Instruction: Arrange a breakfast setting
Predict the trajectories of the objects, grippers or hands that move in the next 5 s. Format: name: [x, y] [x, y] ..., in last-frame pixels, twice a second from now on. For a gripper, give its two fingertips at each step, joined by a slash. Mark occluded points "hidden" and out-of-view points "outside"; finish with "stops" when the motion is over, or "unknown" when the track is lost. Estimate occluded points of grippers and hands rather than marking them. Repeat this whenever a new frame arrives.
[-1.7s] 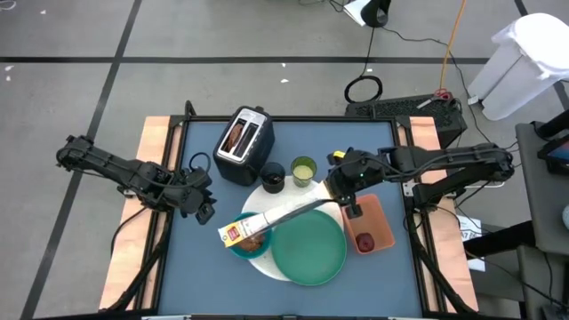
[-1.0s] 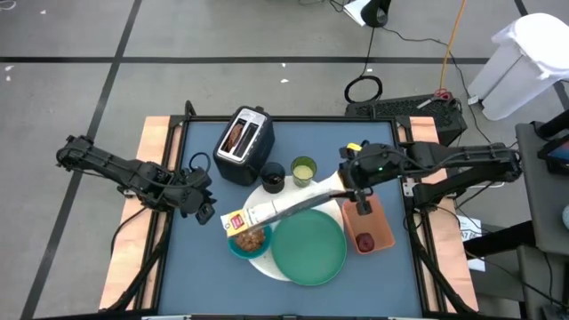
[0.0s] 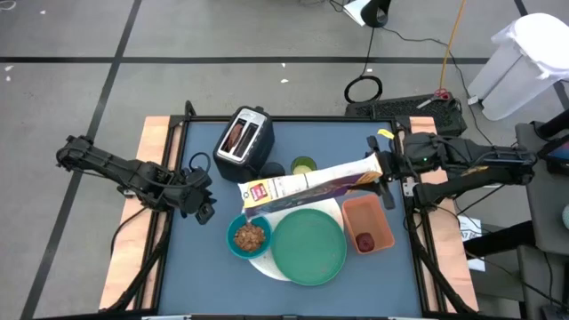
purple cereal box: [310, 186] [318, 179] [327, 173] [333, 170] [340, 167] [341, 166] [344, 164] [343, 166] [335, 170] [325, 168] [320, 168]
robot's left gripper: [212, 194]/[216, 200] [220, 196]/[223, 203] [245, 192]/[246, 201] [268, 178]/[269, 188] [282, 182]/[283, 205] [300, 183]/[302, 208] [307, 173]/[312, 197] [312, 173]/[314, 199] [318, 167]/[321, 194] stops
robot's right gripper: [349, 187]/[346, 175] [348, 186]/[346, 174] [358, 182]/[355, 170] [357, 183]/[354, 171] [358, 183]/[355, 171] [358, 183]/[355, 171] [362, 181]/[359, 168] [360, 181]/[358, 168] [350, 183]/[348, 170] [341, 180]/[340, 167] [327, 181]/[326, 168]

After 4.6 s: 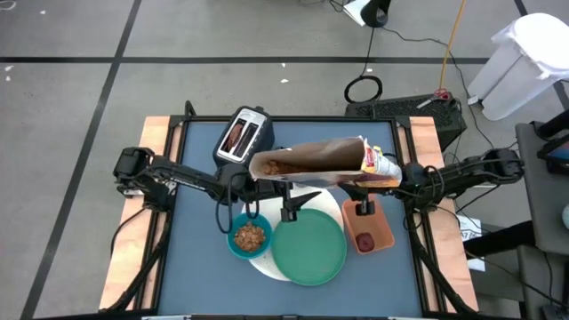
purple cereal box: [324, 167] [319, 168] [314, 169] [309, 170] [309, 170] [302, 166] [275, 145] [237, 116] [214, 105] [190, 93] [180, 97]
robot's left gripper: [318, 167]/[321, 194] [318, 167]/[321, 194] [318, 173]/[320, 187] [318, 174]/[320, 186] [319, 174]/[320, 186] [316, 169]/[318, 182] [291, 148]/[296, 161] [239, 122]/[249, 132] [207, 107]/[218, 114] [183, 113]/[192, 117] [184, 127]/[193, 128]
robot's right gripper: [339, 180]/[338, 167] [326, 181]/[325, 168] [326, 181]/[325, 169] [326, 183]/[325, 167] [323, 189]/[322, 165] [323, 195]/[322, 165] [331, 198]/[329, 169] stops

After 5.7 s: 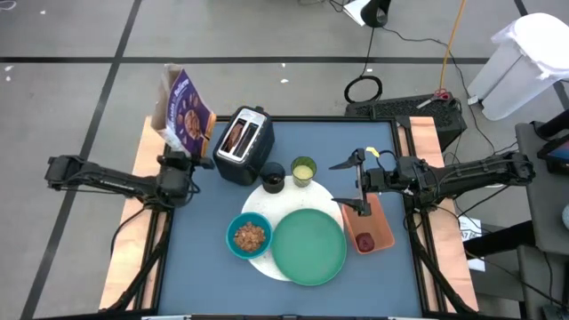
purple cereal box: [184, 115] [189, 120] [194, 125] [195, 126] [194, 126] [195, 126] [197, 126] stops
robot's left gripper: [189, 140]/[198, 140] [193, 144]/[201, 145] [197, 149]/[205, 149] [200, 151]/[207, 152] [200, 152]/[209, 153] [200, 154]/[214, 156] [200, 154]/[216, 157] [201, 153]/[217, 156] [201, 151]/[217, 153] [199, 144]/[216, 146] [195, 138]/[213, 140]

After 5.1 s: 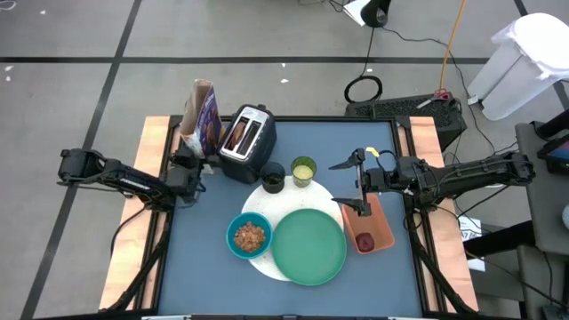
robot's left gripper: [195, 137]/[212, 139] [191, 135]/[209, 136] [191, 130]/[208, 132] [186, 113]/[207, 115] [182, 103]/[205, 107] [196, 103]/[219, 114] [222, 103]/[245, 119] [261, 129]/[274, 150] [252, 117]/[263, 127] [241, 115]/[252, 123] [239, 118]/[251, 125]

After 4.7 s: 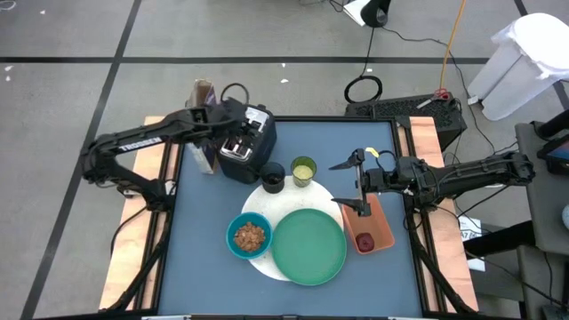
bagel half: hidden hidden hidden hidden hidden hidden hidden hidden [273, 156] [289, 200] [305, 237]
robot's left gripper: [242, 119]/[254, 126] [237, 120]/[249, 127] [232, 129]/[244, 136] [236, 131]/[242, 134] [237, 131]/[240, 133] [235, 128]/[238, 129] [237, 118]/[240, 120] [248, 116]/[251, 117] [267, 148]/[269, 150] [287, 194]/[288, 196] [305, 231]/[307, 234]

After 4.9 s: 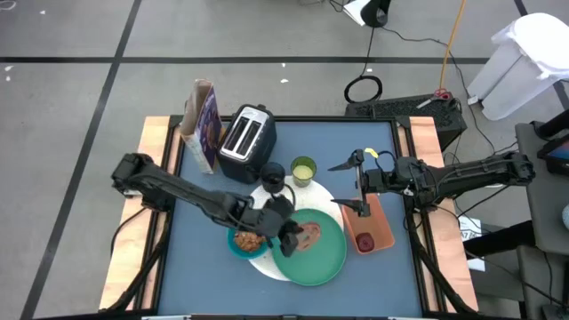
bagel half: [305, 236] [307, 241] [309, 246] stops
robot's left gripper: [302, 226]/[304, 229] [309, 240]/[311, 242] [308, 242]/[310, 244] [307, 241]/[309, 243] [307, 240]/[309, 242] [303, 234]/[308, 239] [303, 232]/[307, 237] [305, 223]/[309, 230] [297, 209]/[300, 217] [270, 207]/[274, 216] [276, 218]/[279, 226]
robot's right gripper: [331, 199]/[329, 170] [331, 199]/[328, 171] [331, 199]/[328, 171] [331, 199]/[328, 171] [331, 199]/[328, 171] [331, 199]/[328, 171] [331, 199]/[328, 171] [331, 199]/[328, 171] [331, 200]/[328, 171] [333, 200]/[330, 172] [361, 215]/[347, 188]

